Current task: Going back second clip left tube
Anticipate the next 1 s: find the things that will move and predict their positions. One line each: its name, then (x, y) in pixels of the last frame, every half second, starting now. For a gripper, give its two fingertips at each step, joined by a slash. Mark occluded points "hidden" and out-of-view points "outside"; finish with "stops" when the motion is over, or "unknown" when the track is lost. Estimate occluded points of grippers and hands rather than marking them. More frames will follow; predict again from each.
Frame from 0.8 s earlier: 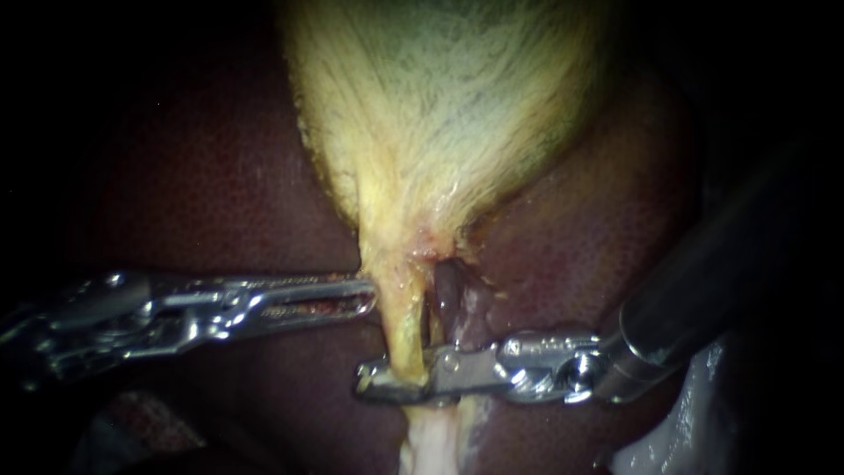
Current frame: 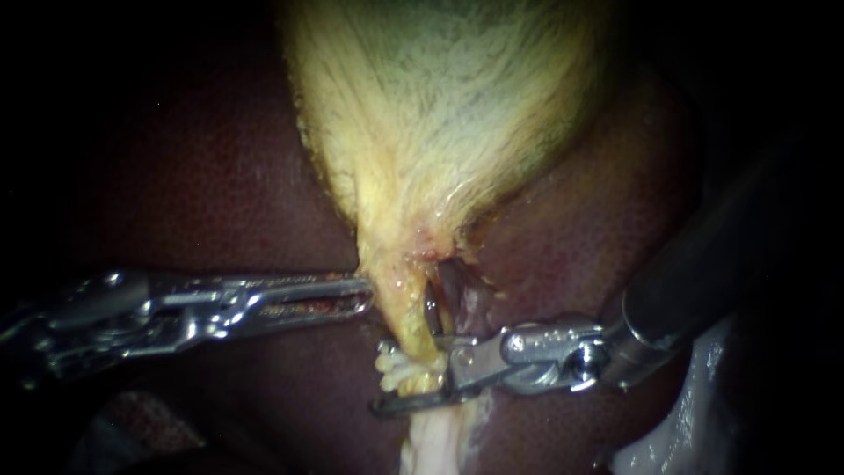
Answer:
right gripper: (385, 343)/(372, 408) (404, 325)/(389, 397) (440, 317)/(442, 392)

